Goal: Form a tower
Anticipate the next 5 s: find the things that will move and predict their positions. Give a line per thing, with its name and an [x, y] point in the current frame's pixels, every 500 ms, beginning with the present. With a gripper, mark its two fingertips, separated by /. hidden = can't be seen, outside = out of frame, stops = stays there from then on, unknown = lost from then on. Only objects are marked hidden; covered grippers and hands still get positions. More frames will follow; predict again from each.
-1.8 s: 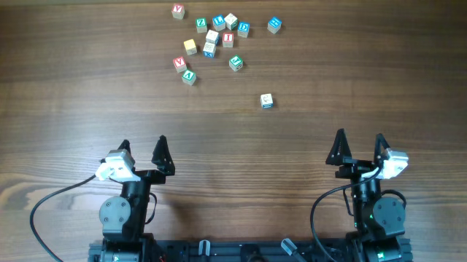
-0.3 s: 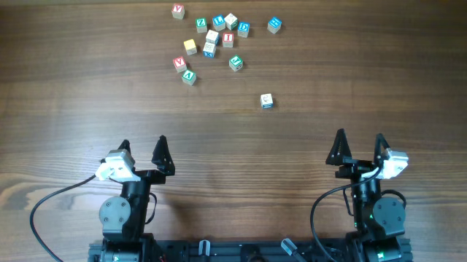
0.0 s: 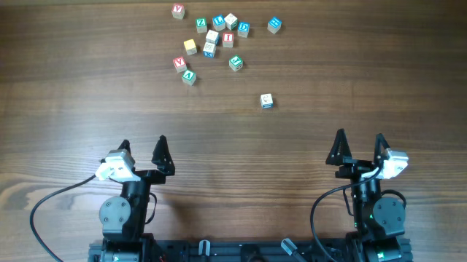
green V letter block: [189, 77] [189, 77] [189, 77] [189, 77] [189, 77] [189, 77] hidden hidden [196, 88] stops
robot's left gripper: [127, 141]/[161, 137] [127, 141]/[161, 137] [123, 136]/[158, 133] [82, 89]/[127, 77] [163, 63]/[174, 59] [179, 75]/[197, 74] [182, 73]/[192, 72] [188, 78]/[196, 78] [185, 84]/[197, 83] [172, 88]/[204, 82] [172, 88]/[204, 82]

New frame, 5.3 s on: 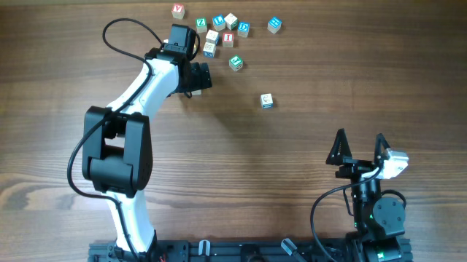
green V letter block: [196, 88] [196, 88] [196, 88] [196, 88] [206, 100] [223, 120] [228, 128] hidden [225, 130] stops
robot's left gripper: [172, 88]/[204, 82] [173, 87]/[204, 81] [178, 74]/[203, 69] [181, 80]/[200, 76] [190, 84]/[201, 82] [210, 102]/[218, 101] [227, 124]/[235, 124] [223, 123]/[233, 122] [220, 128]/[231, 127] [221, 69]/[243, 65] [259, 91]/[274, 90]

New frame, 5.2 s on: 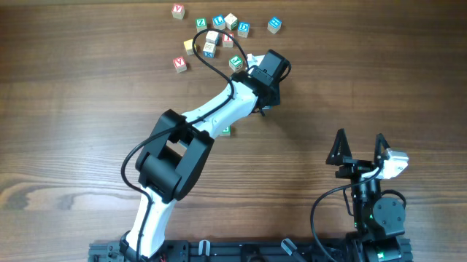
white and blue block: [266, 101] hidden hidden hidden [224, 125] stops
robot's left gripper: [259, 95]/[271, 94] [255, 104]/[264, 103] [232, 102]/[241, 101] [219, 121]/[227, 120] [220, 121]/[229, 120] [216, 124]/[230, 123] [218, 123]/[231, 123] [219, 123]/[230, 123] [216, 114]/[238, 114] [192, 60]/[206, 57] [167, 64]/[183, 58]

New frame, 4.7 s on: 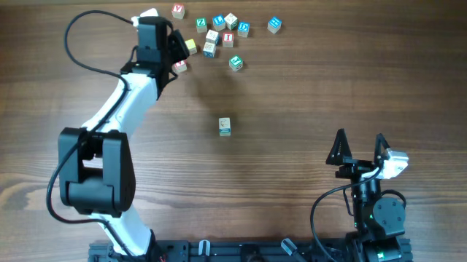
robot's left gripper: [162, 46]/[181, 39] [171, 62]/[179, 59] [175, 95]/[181, 92] [173, 104]/[189, 98] [173, 108]/[185, 104] [172, 106]/[181, 104] [172, 104]/[182, 102] [173, 104]/[181, 102] [164, 75]/[171, 73] [201, 92]/[208, 92] [223, 124]/[230, 124]

